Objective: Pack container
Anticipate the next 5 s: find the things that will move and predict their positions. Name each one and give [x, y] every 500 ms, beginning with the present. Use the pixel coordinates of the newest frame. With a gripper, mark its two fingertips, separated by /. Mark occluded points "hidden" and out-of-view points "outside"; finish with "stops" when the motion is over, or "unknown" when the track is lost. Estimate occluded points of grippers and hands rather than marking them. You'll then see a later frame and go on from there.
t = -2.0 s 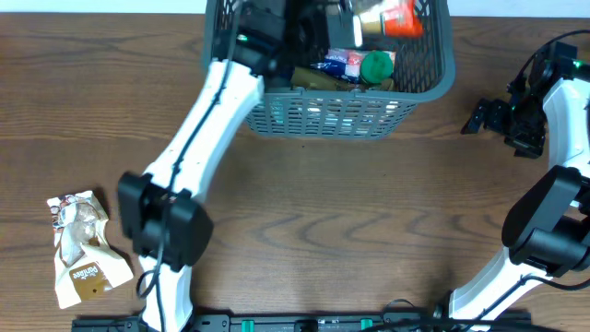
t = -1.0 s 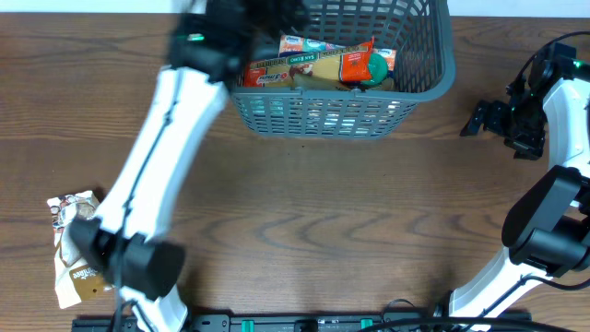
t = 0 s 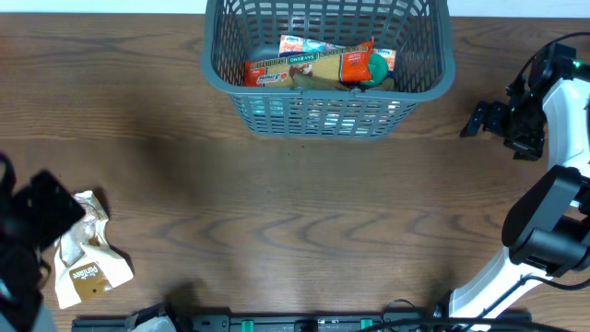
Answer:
white and brown pouch: [86, 250] [86, 250] [86, 250] [86, 250] [87, 248] [90, 242] [91, 233] [94, 223] [105, 186] [128, 89] [201, 19]
robot's left gripper: outside/[49, 198] [29, 251]/[78, 214] [57, 239]/[106, 216] [66, 243]/[111, 222] [48, 232]/[95, 215] [46, 227]/[93, 213] [73, 239]/[115, 224] [91, 224]/[99, 221] [113, 193]/[119, 191] [127, 69]/[128, 69] outside
robot's right gripper: [468, 135]/[509, 154] [463, 132]/[505, 150] stops

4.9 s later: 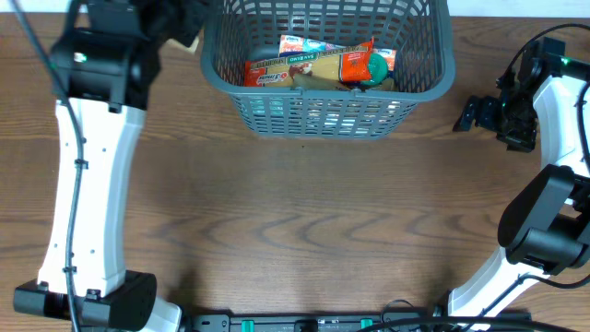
white and brown pouch: [177, 20] [288, 16] [295, 56] [288, 71] [279, 71] stops
robot's left gripper: outside [274, 1]/[274, 2] [274, 67]/[274, 68] [271, 74]/[272, 80] [262, 23]/[277, 70] outside/[219, 6] [68, 48]/[143, 60] [85, 110]/[154, 118] [112, 180]/[171, 185] [120, 196]/[177, 201] [120, 196]/[177, 201]
robot's right gripper: [460, 129]/[502, 145] [460, 130]/[502, 146] [460, 131]/[502, 148] [460, 131]/[502, 148] [462, 124]/[503, 141] [485, 29]/[537, 41] [484, 59]/[545, 68] [439, 108]/[500, 110] [411, 184]/[466, 184] [411, 207]/[464, 209] [416, 200]/[469, 204]

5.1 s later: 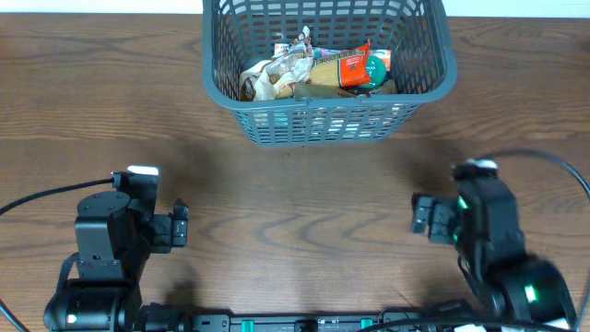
robot's left gripper: [120, 196]/[177, 201] [121, 196]/[177, 201] [121, 196]/[177, 201] [121, 196]/[177, 201] [121, 196]/[177, 201] [122, 205]/[181, 212] [136, 189]/[194, 197] [151, 177]/[204, 184] [162, 183]/[211, 191] stops
robot's right gripper: [423, 195]/[477, 202] [420, 184]/[466, 190] [423, 181]/[470, 188] [418, 183]/[466, 186] stops

